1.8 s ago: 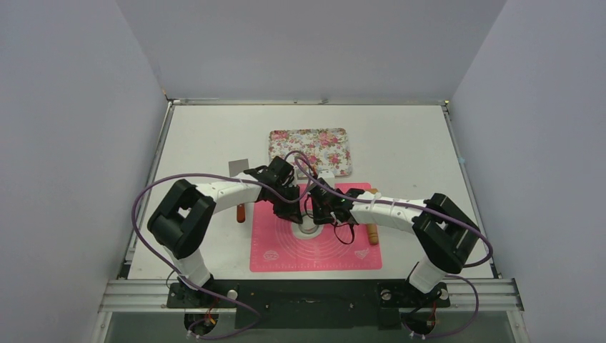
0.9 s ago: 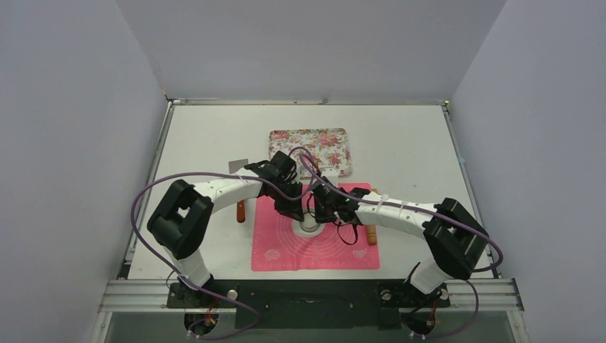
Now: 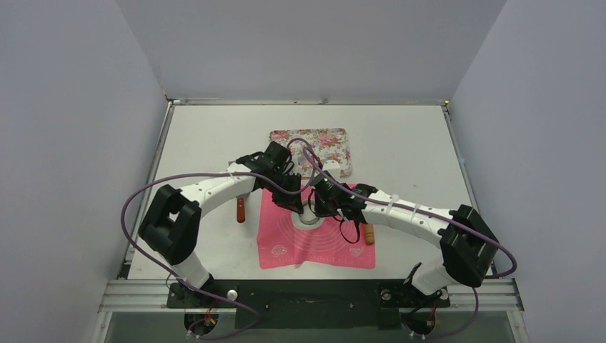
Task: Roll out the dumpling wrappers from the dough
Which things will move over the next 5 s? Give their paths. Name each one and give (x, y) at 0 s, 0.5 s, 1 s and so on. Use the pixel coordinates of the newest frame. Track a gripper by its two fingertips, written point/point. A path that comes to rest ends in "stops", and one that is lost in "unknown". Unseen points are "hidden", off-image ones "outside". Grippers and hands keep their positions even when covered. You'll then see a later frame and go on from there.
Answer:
metal ring cutter: (309, 215) (311, 217) (306, 217) (305, 215) (305, 213) (305, 210) (303, 207) (294, 192) (277, 171) (261, 162) (267, 160)
left gripper: (299, 213)/(303, 210) (301, 216)/(305, 214) (296, 221)/(300, 219) (296, 219)/(299, 217) (295, 217)/(299, 215) (294, 215)/(298, 213) (293, 210)/(297, 207) (284, 194)/(288, 191) (266, 173)/(270, 171) (250, 162)/(254, 160) (249, 161)/(256, 158)
right gripper: (316, 216)/(316, 208) (317, 217)/(317, 208) (313, 208)/(314, 191) (321, 213)/(323, 198) (329, 219)/(332, 205) (334, 224)/(338, 210) (335, 225)/(338, 210) (336, 225)/(339, 211) (336, 224)/(339, 209) (334, 219)/(336, 204) (334, 220)/(336, 204)

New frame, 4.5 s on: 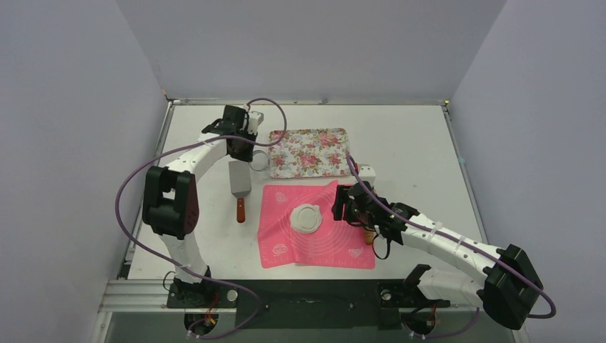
flat white dough: (306, 218) (306, 218) (306, 218) (306, 218) (306, 218) (306, 218) (307, 220) (310, 227) stops
metal ring cutter: (259, 161) (268, 160) (276, 160) (281, 159) stops
left gripper: (249, 161)/(253, 159) (249, 161)/(256, 157) (248, 160)/(260, 156) (253, 194)/(267, 189) (264, 268)/(279, 264) (272, 270)/(285, 264) (269, 266)/(278, 262) (260, 266)/(267, 263) (245, 235)/(254, 230) (228, 193)/(241, 186) (211, 210)/(228, 200)
right gripper: (334, 219)/(336, 204) (334, 220)/(336, 204) (334, 220)/(336, 205) (342, 230)/(344, 216) (357, 250)/(359, 239) (352, 246)/(351, 237) (354, 244)/(353, 235) (363, 244)/(361, 233) (359, 237)/(357, 224) (349, 226)/(349, 211) (334, 218)/(332, 204)

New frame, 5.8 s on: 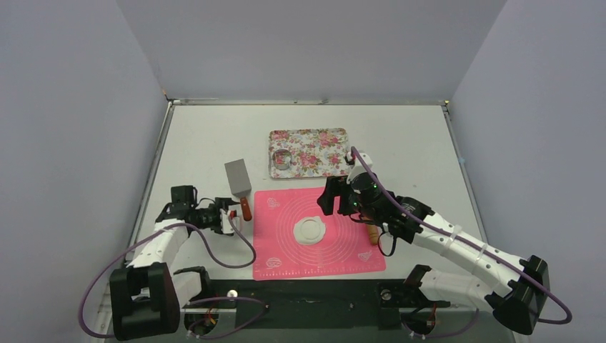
metal spatula with wooden handle: (241, 188) (241, 187) (240, 183) (238, 178) (256, 174) (271, 177) (272, 180) (271, 182) (291, 186) (302, 191) (311, 195)
left gripper: (227, 231)/(238, 204) (241, 221)/(247, 198) (248, 207)/(252, 194) (250, 187)/(253, 179) (262, 176)/(266, 171) (272, 177)/(277, 173) (273, 178)/(278, 174) (273, 180)/(279, 176) (266, 185)/(278, 175) (261, 194)/(271, 186) (257, 203)/(264, 197)
right gripper: (326, 214)/(319, 201) (324, 215)/(317, 202) (324, 216)/(317, 202) (323, 213)/(317, 200) (308, 194)/(299, 176) (288, 175)/(282, 155) (280, 164)/(278, 152) (280, 162)/(277, 156) (301, 169)/(295, 165) (313, 169)/(307, 165) (325, 169)/(318, 163)

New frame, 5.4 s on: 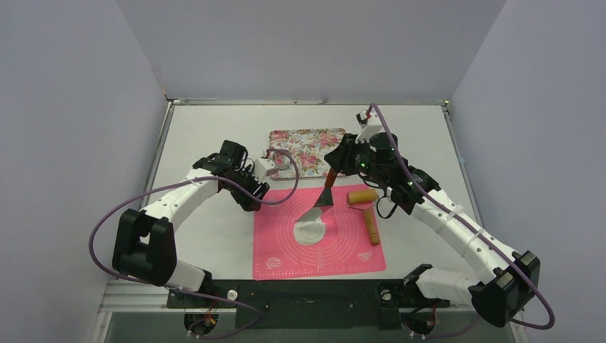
metal spatula with wooden handle: (320, 199) (320, 198) (319, 196) (319, 200) (320, 203) (320, 204) (320, 204) (317, 202) (313, 204) (306, 205) (307, 205)
right gripper: (335, 169)/(329, 162) (334, 168)/(327, 162) (333, 168)/(325, 161) (332, 174)/(325, 165) (335, 181)/(328, 171) (337, 182)/(330, 171) (337, 181)/(330, 170) (331, 179)/(324, 168) (323, 178)/(315, 167) (313, 177)/(304, 168) (318, 177)/(310, 168)

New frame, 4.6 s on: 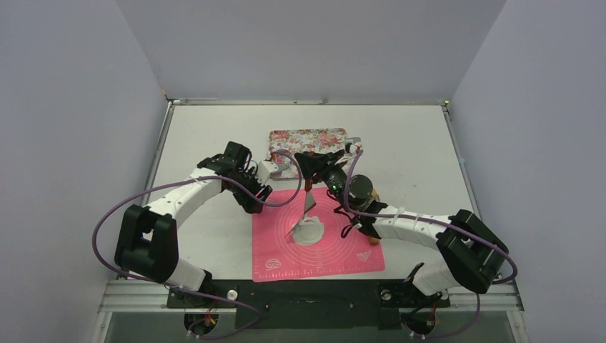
metal spatula with wooden handle: (305, 206) (308, 205) (311, 205) (312, 204) (313, 204) (314, 203) (314, 193) (332, 194) (337, 198) (337, 203) (338, 208)
right gripper: (312, 177)/(303, 168) (319, 177)/(311, 168) (327, 177)/(320, 168) (330, 177)/(324, 168) (331, 176)/(325, 167) (332, 175)/(326, 167) (331, 167)/(324, 160) (350, 170)/(343, 161) (355, 174)/(348, 165) (356, 178)/(348, 169) (357, 181)/(348, 172)

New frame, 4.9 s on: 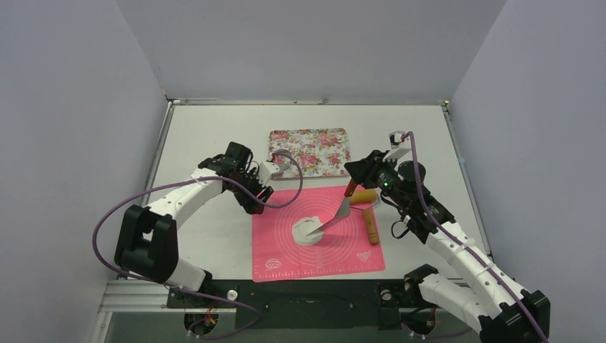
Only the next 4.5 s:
metal spatula with wooden handle: (338, 208) (337, 207) (339, 207) (344, 208) (349, 208) (356, 206) (355, 186) (337, 175) (310, 169) (296, 168)
left gripper: (256, 213)/(260, 210) (256, 213)/(260, 210) (256, 213)/(260, 210) (256, 213)/(260, 210) (256, 213)/(260, 210) (256, 213)/(260, 210) (258, 208)/(265, 205) (271, 174)/(291, 167) (292, 176)/(313, 169) (299, 174)/(320, 169)
right gripper: (357, 181)/(348, 172) (355, 179)/(348, 170) (358, 178)/(350, 169) (367, 184)/(360, 175) (373, 185)/(365, 176) (378, 183)/(370, 174) (376, 166)/(369, 157) (361, 157)/(353, 147) (336, 153)/(329, 142) (329, 152)/(323, 142)

